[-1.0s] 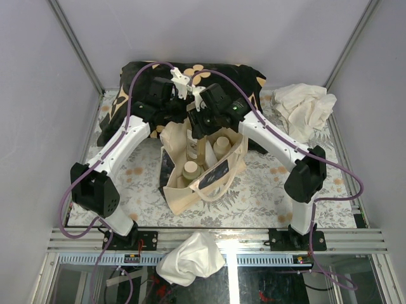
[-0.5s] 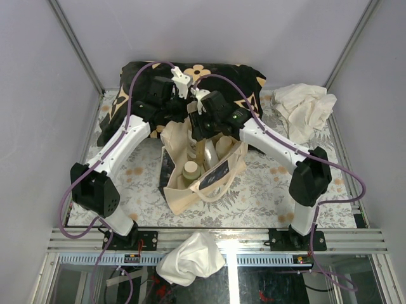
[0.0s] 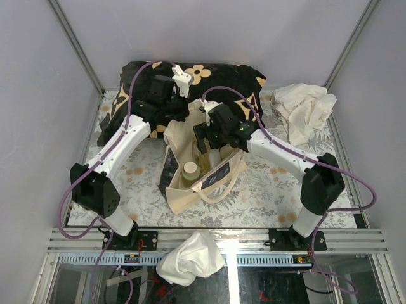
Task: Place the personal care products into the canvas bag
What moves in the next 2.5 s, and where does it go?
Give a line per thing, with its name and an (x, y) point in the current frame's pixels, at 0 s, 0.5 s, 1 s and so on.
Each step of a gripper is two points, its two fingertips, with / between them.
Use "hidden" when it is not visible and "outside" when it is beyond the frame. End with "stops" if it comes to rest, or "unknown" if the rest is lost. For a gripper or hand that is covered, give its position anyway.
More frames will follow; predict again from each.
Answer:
robot's left gripper: (187, 112)/(188, 112) (177, 96)/(199, 104) (158, 80)/(182, 84) (129, 104)/(150, 98) (127, 116)/(147, 108) (124, 117)/(145, 109)
robot's right gripper: (199, 147)/(217, 140) (205, 103)/(229, 94) (265, 84)/(290, 82) (298, 120)/(317, 128) (295, 128)/(313, 137) (295, 129)/(313, 138)

